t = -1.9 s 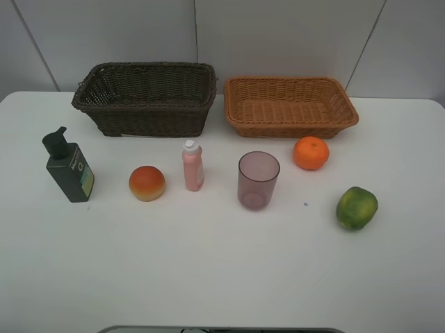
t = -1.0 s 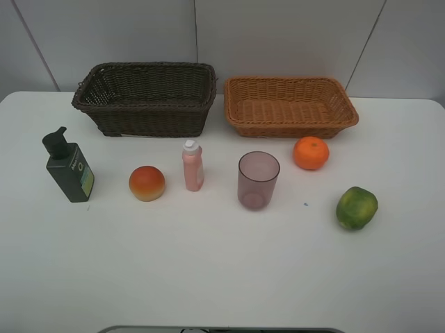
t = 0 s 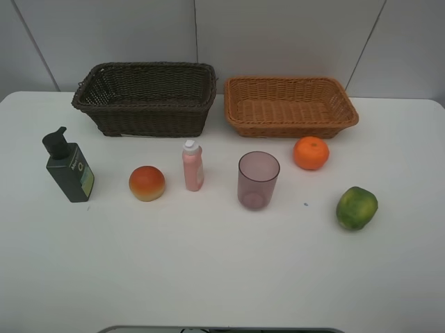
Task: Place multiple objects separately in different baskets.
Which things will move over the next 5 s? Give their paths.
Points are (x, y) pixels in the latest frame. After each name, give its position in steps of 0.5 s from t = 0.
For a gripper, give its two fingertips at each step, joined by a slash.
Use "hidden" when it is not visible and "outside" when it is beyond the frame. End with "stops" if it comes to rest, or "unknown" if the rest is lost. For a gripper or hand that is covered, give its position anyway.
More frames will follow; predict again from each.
green mango: (357, 208) (357, 208) (357, 208) (357, 208) (357, 208) (357, 208) (357, 208) (357, 208) (358, 210) (361, 211) (373, 187)
black robot gripper: outside outside outside (373, 166)/(439, 173) (358, 175)/(419, 186) (343, 186)/(401, 198) (333, 197)/(389, 210) (331, 205)/(382, 218) (334, 211)/(378, 221) (337, 212)/(377, 220) (348, 190)/(390, 195)

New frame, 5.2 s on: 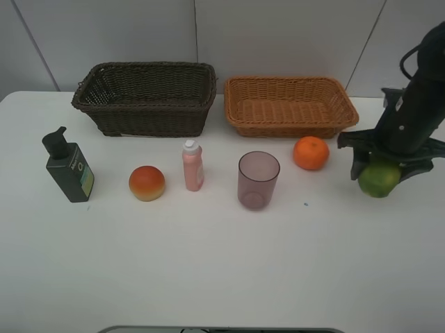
green mango: (380, 176) (357, 102) (336, 92) (319, 97) (305, 99) (294, 100) stops
black robot gripper: (353, 180)/(396, 183) (332, 109)/(373, 102) (315, 98)/(351, 91) (301, 102)/(333, 96) (288, 104)/(321, 100) (287, 80)/(331, 77) (294, 98)/(342, 96) (301, 135)/(348, 135) (299, 144)/(340, 143) (296, 153)/(334, 150) (293, 158)/(332, 155)

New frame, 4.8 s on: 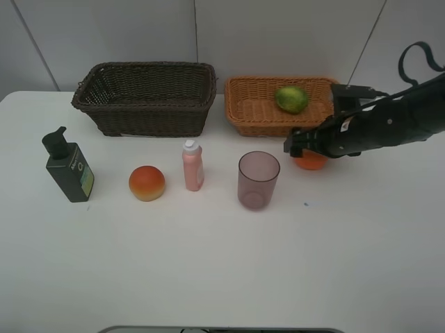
orange: (311, 153) (311, 153) (311, 153) (309, 154) (309, 154) (317, 147) (341, 125) (344, 83) (336, 89) (328, 95) (327, 100)
black robot gripper: (293, 157)/(332, 153) (292, 160)/(331, 157) (291, 164)/(330, 160) (295, 164)/(326, 161) (296, 164)/(325, 162) (307, 155)/(335, 152) (318, 133)/(362, 125) (321, 94)/(364, 82) (315, 97)/(355, 88) (309, 101)/(345, 94) (308, 97)/(347, 89)

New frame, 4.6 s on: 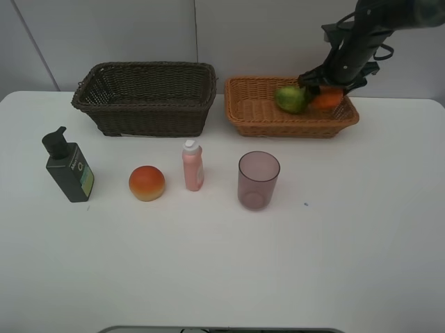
orange: (327, 96) (327, 101) (327, 105) (327, 105) (327, 105) hidden (327, 105) stops
black robot gripper: (308, 101)/(343, 95) (308, 95)/(347, 87) (307, 89)/(351, 79) (293, 118)/(341, 103) (277, 143)/(329, 126) (260, 157)/(316, 146) (257, 163)/(312, 154) (255, 170)/(308, 162) (252, 179)/(304, 172) (259, 180)/(295, 175) (271, 177)/(283, 175)

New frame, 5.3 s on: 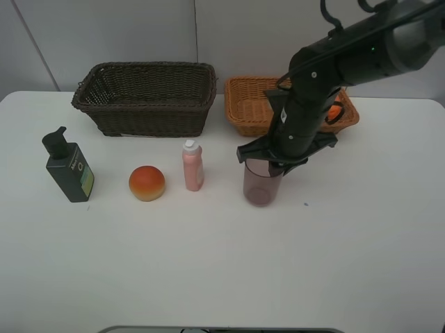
translucent purple cup: (263, 177) (263, 175) (262, 173) (259, 172) (259, 171) (260, 171) (261, 174) (256, 174) (249, 157) (226, 105) (194, 56)
black robot gripper: (273, 176)/(282, 176) (273, 163)/(281, 162) (273, 156)/(281, 155) (274, 160)/(281, 159) (274, 162)/(282, 160) (273, 168)/(281, 166) (271, 177)/(280, 176) (265, 178)/(274, 178) (256, 162)/(266, 162) (233, 111)/(241, 112) (201, 60)/(209, 61)

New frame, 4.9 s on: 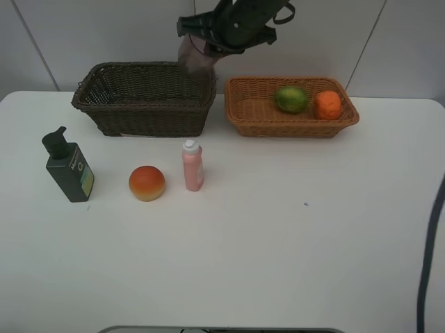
translucent purple cup: (200, 51) (165, 79) (165, 86) (167, 88) (167, 88) hidden hidden hidden (167, 88) stops
black robot gripper: (207, 57)/(214, 58) (174, 76)/(182, 77) (163, 79)/(200, 78) (161, 70)/(205, 68) (188, 74)/(226, 65) (191, 102)/(218, 91) (193, 131)/(209, 118) (199, 154)/(195, 136) (204, 164)/(187, 143) (205, 170)/(185, 150) (201, 173)/(185, 156)

